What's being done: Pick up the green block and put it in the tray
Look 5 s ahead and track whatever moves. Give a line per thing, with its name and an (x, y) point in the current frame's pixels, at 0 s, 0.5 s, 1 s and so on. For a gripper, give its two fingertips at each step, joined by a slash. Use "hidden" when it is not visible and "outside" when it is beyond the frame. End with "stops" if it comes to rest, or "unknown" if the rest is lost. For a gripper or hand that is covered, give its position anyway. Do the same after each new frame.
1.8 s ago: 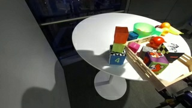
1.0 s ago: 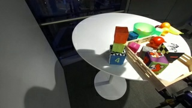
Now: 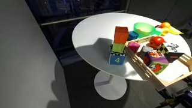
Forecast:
gripper: outside outside outside (177, 4)/(163, 7) (176, 6)/(162, 8) (176, 8)/(162, 11) (180, 13)/(164, 15) (175, 16)/(160, 17) (169, 22)/(155, 22) (167, 26)/(153, 25) (166, 28)/(153, 27)

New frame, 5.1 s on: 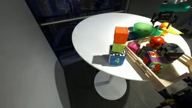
green block: (158, 32) (158, 32) (158, 32) (159, 31) (160, 28) (161, 23) (160, 21) (158, 24) (159, 29) (157, 36) (154, 43)
yellow toy fruit: (164, 31) (164, 31) (165, 31) (164, 31) (163, 31) (160, 31) (159, 31) (163, 32) (167, 32) (164, 32) (163, 32)
gripper: (166, 29)/(153, 27) (167, 30)/(154, 29) (167, 31)/(154, 30) (164, 32)/(156, 31) (166, 26)/(158, 26) (167, 21)/(159, 20) (166, 20)/(157, 19) (164, 22)/(155, 22) (165, 26)/(156, 27) (168, 30)/(157, 33) (172, 28)/(157, 32)

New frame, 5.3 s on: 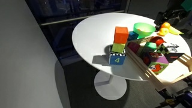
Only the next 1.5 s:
gripper: (174, 26)/(158, 30) (176, 23)/(161, 26) (185, 17)/(170, 21) outside/(188, 10)

